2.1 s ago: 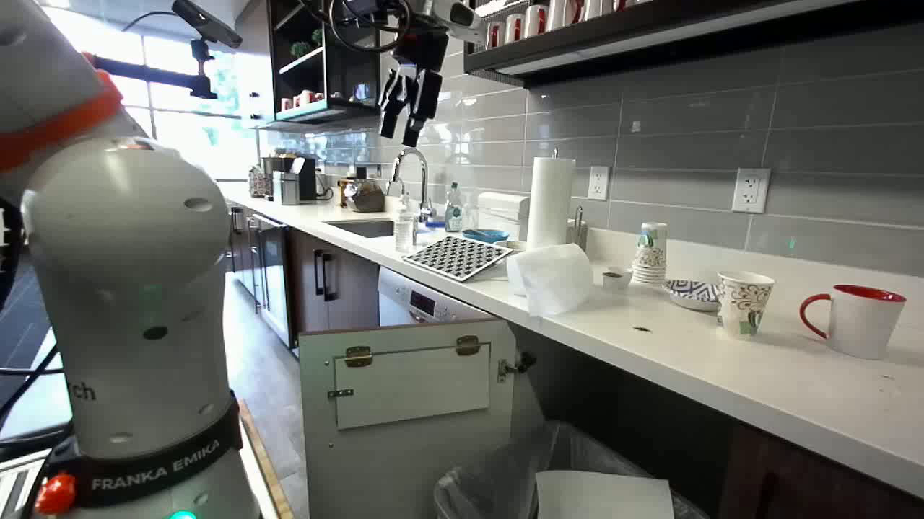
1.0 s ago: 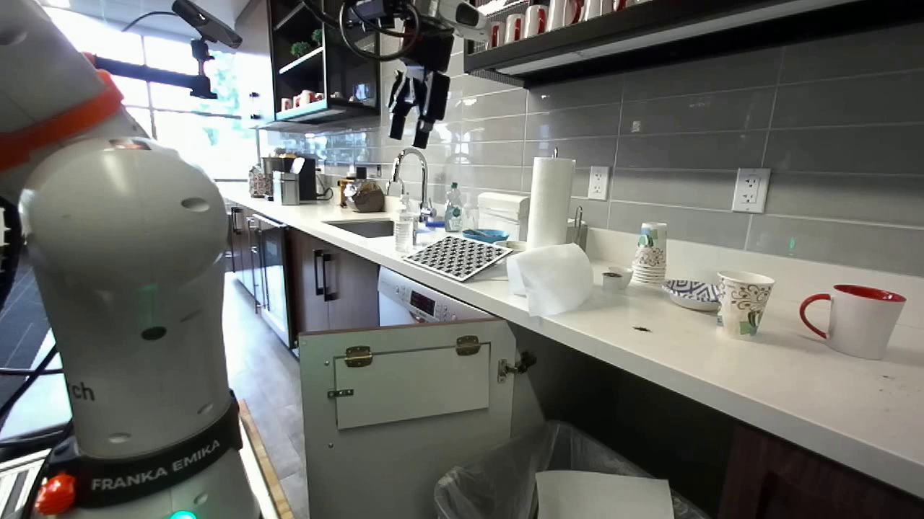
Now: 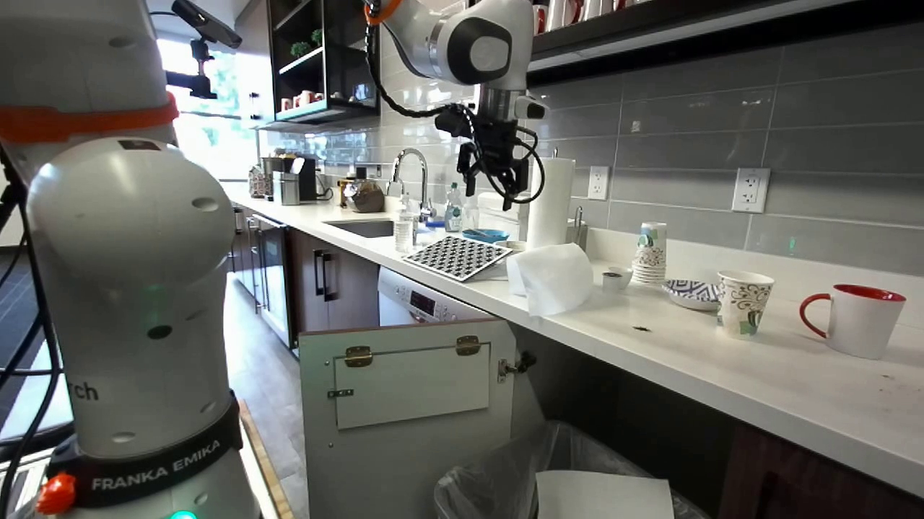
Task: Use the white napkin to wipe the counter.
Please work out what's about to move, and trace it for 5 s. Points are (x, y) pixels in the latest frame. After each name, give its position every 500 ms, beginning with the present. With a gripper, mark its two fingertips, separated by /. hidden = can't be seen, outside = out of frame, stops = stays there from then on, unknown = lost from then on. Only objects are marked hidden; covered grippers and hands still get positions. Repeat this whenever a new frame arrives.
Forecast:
white napkin: (552, 280) (552, 280) (552, 280) (552, 280) (552, 280) (552, 281) (553, 284) (552, 287) (549, 290) (535, 303) (528, 294)
gripper: (506, 210)/(472, 198) (510, 206)/(476, 195) (546, 194)/(511, 195) (551, 212)/(518, 212) (551, 232)/(518, 228) (558, 247)/(525, 242) (556, 260)/(534, 256) (549, 264)/(546, 263) (544, 269)/(543, 269) (532, 290)/(531, 290) (528, 277)/(528, 277)

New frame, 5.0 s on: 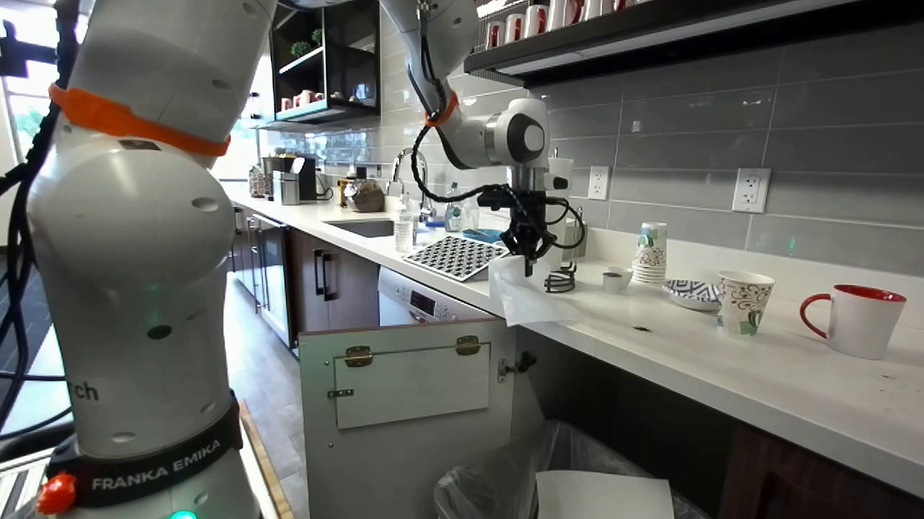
white napkin: (528, 294) (531, 249) (554, 222) (582, 213) (609, 218) (624, 227) (625, 238) (627, 250) (637, 283) (648, 316) (671, 332)
gripper: (528, 277)/(528, 277) (545, 226)/(544, 227) (568, 191)/(567, 192) (593, 181)/(592, 182) (622, 190)/(622, 190) (636, 199)/(635, 199) (635, 213)/(635, 213) (637, 222)/(637, 222) (642, 220)/(638, 221) (654, 220)/(625, 225) (660, 214)/(618, 222)

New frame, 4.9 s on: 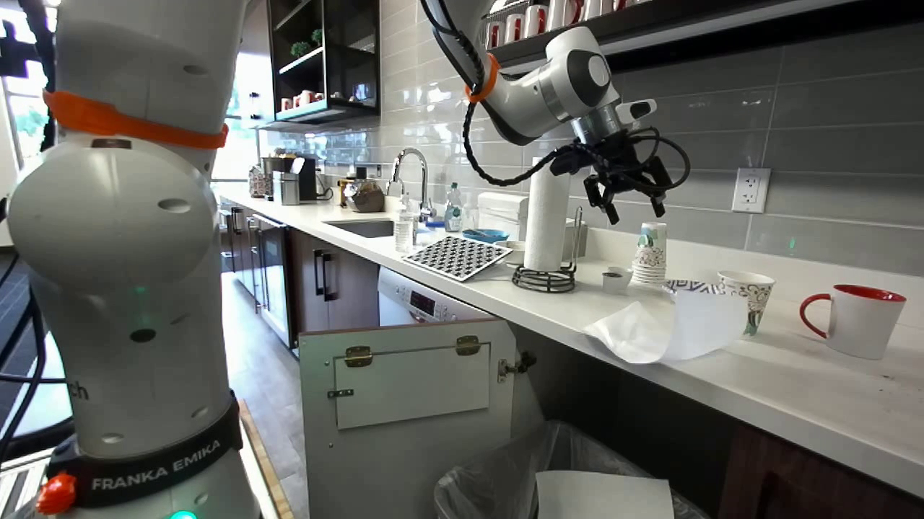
white napkin: (668, 326) (689, 366) (689, 366) (689, 366) (689, 366) (689, 366) (689, 366) (689, 366) (694, 371) (693, 364) (692, 353)
gripper: (660, 215)/(618, 222) (649, 203)/(608, 211) (611, 199)/(574, 205) (612, 201)/(576, 207) (658, 250)/(619, 251) (675, 285)/(632, 278) (674, 317)/(631, 307) (672, 332)/(630, 320) (668, 344)/(637, 334) (657, 338)/(652, 336) (657, 325)/(656, 325)

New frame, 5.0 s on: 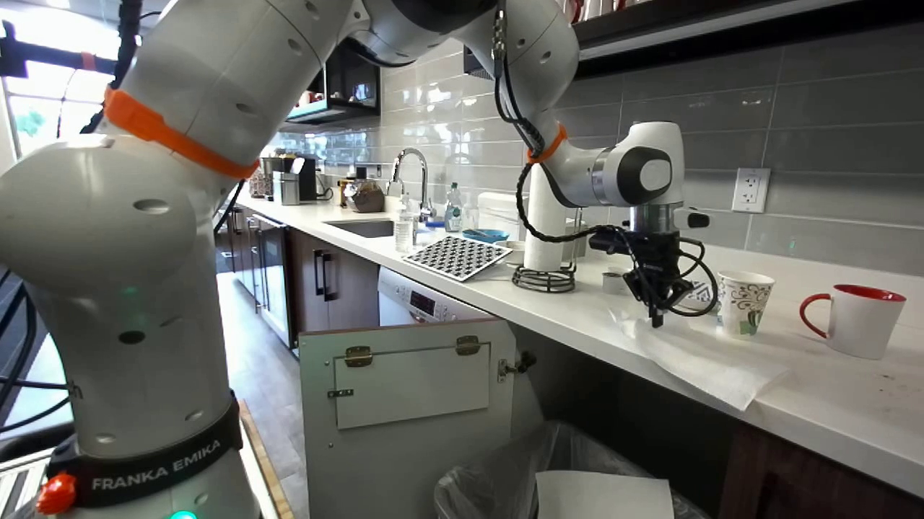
white napkin: (692, 353) (690, 341) (689, 331) (687, 322) (690, 332) (685, 342) (679, 346) (662, 357) (628, 370) (610, 374) (607, 355)
gripper: (657, 325)/(656, 325) (661, 304)/(661, 304) (664, 313)/(664, 312) (666, 324)/(666, 324) (661, 322)/(661, 322) (654, 324)/(653, 324) (643, 327)/(642, 327) (619, 331)/(619, 331) (578, 340)/(578, 340) (572, 344)/(571, 344) (599, 300)/(598, 300)

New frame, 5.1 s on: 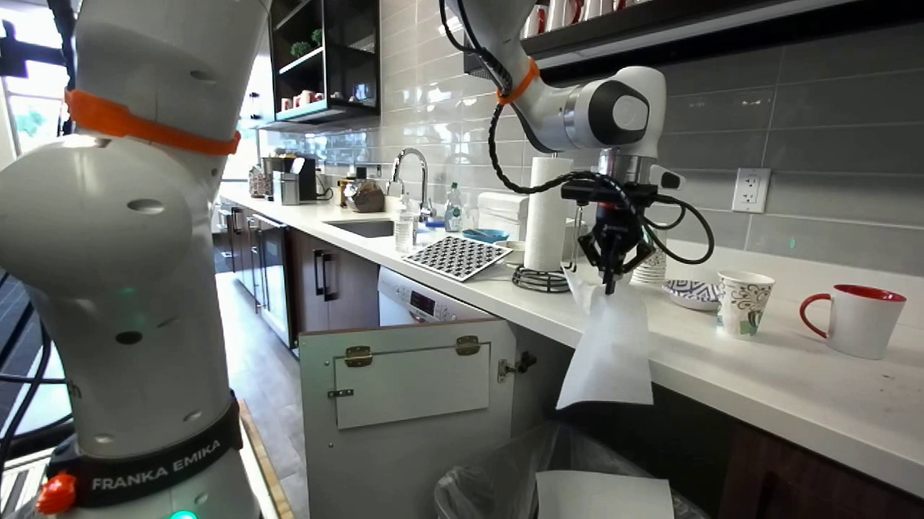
white napkin: (606, 347) (652, 330) (675, 339) (685, 347) (675, 351) (663, 357) (636, 376) (600, 389) (616, 337) (642, 290) (650, 260)
gripper: (608, 294)/(607, 294) (641, 282)/(640, 282) (652, 298)/(652, 298) (656, 320)/(656, 320) (651, 333)/(650, 332) (624, 335)/(623, 335) (587, 347)/(587, 346) (582, 337)/(582, 336) (619, 287)/(619, 287) (647, 247)/(646, 247) (650, 218)/(649, 218)

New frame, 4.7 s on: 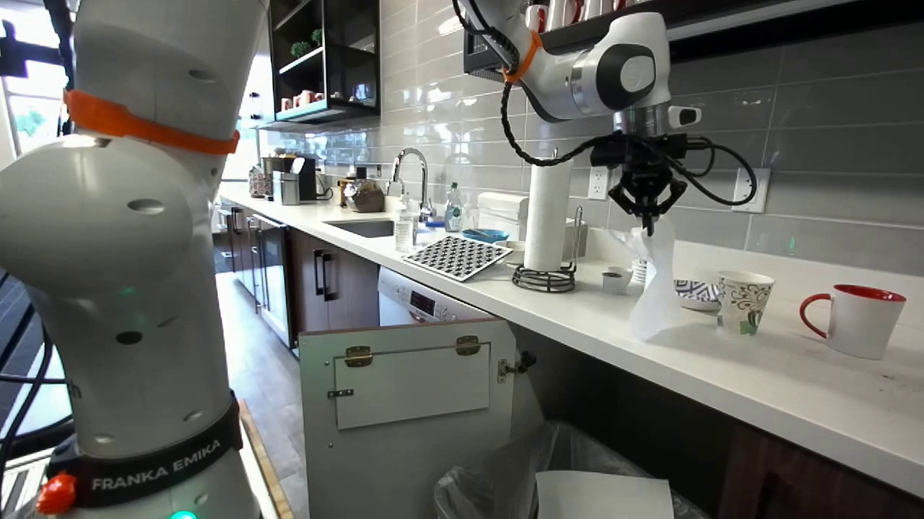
white napkin: (650, 275) (650, 252) (656, 265) (663, 279) (662, 289) (662, 299) (664, 308) (671, 314) (668, 316) (664, 318) (658, 321)
gripper: (649, 235)/(649, 235) (646, 212)/(646, 212) (642, 214)/(642, 214) (651, 251)/(650, 251) (647, 274)/(647, 274) (646, 287)/(645, 287) (654, 296)/(654, 296) (658, 307)/(657, 307) (650, 314)/(650, 314) (647, 317)/(646, 317) (628, 325)/(628, 324)

